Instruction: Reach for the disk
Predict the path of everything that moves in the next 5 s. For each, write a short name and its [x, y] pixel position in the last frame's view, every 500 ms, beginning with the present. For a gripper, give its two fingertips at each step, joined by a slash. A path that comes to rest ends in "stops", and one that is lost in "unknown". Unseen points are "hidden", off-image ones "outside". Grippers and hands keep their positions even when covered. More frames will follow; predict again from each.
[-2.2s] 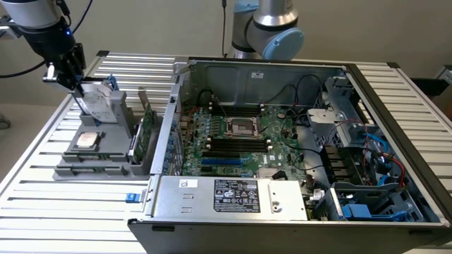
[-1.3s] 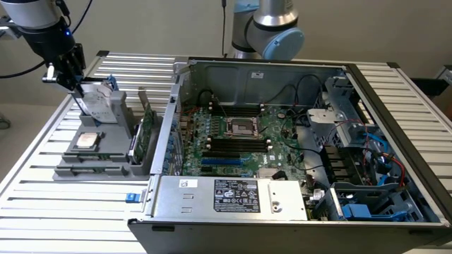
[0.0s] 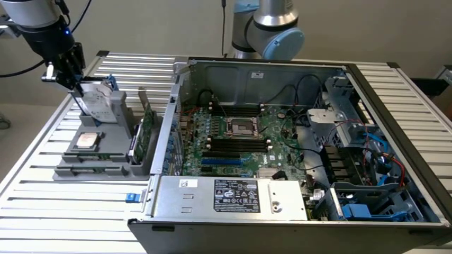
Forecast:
hard disk in blue caddy: [100, 104] [98, 99] [96, 94] [94, 89] [91, 83] [87, 74] [85, 65] [84, 54] [84, 43] [86, 36] [100, 31]
gripper: [83, 88]/[80, 95] [82, 85]/[78, 92] [79, 81]/[76, 87] [77, 76]/[74, 83] [73, 68]/[70, 75] [69, 60]/[65, 66] [64, 50]/[60, 57] [61, 40]/[56, 47] [61, 28]/[56, 34] [63, 18]/[58, 24] [82, 11]/[77, 18]

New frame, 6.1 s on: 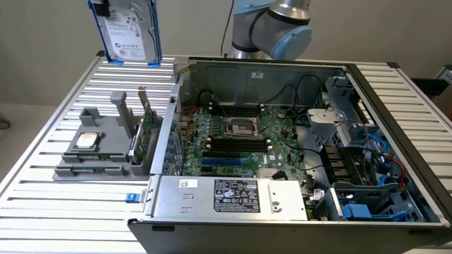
hard disk in blue caddy: [129, 28] [140, 28] [152, 28] [162, 28] [171, 28] [180, 28] [188, 29] [197, 30] [205, 31] [212, 32] [219, 33]
gripper: [107, 8]/[103, 14] [119, 7]/[115, 13] [131, 7]/[128, 14] [143, 8]/[140, 14] [151, 9]/[149, 15] [159, 9]/[157, 16] [168, 10]/[166, 16] [177, 11]/[176, 17] [185, 11]/[184, 18] [192, 12]/[192, 19] [199, 13]/[199, 20]

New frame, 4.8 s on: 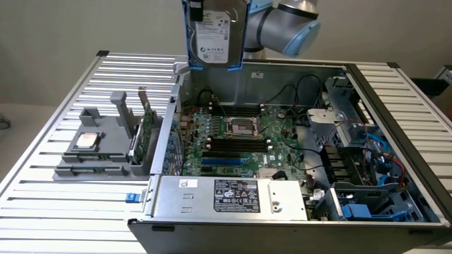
hard disk in blue caddy: [216, 32] [224, 34] [232, 37] [241, 39] [251, 41] [262, 44] [273, 47] [285, 49] [297, 53] [307, 56] [317, 60]
gripper: [197, 12]/[196, 19] [204, 14]/[203, 21] [210, 16]/[210, 23] [219, 19]/[219, 27] [229, 22]/[229, 30] [240, 25]/[241, 33] [251, 28]/[252, 36] [263, 31]/[265, 40] [275, 34]/[277, 43] [285, 38]/[288, 47] [294, 42]/[297, 51]

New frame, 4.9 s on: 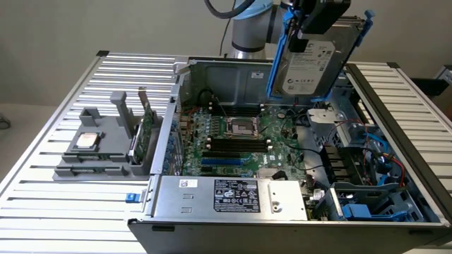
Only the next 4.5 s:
hard disk in blue caddy: [315, 59] [324, 63] [333, 67] [339, 71] [345, 75] [351, 79] [357, 83] [362, 88] [367, 93] [372, 98]
gripper: [292, 41]/[296, 51] [300, 45]/[304, 55] [309, 49]/[313, 60] [318, 53]/[322, 64] [323, 57]/[328, 69] [327, 61]/[332, 73] [332, 66]/[337, 78] [337, 70]/[343, 84] [344, 75]/[350, 90] [350, 81]/[357, 96]

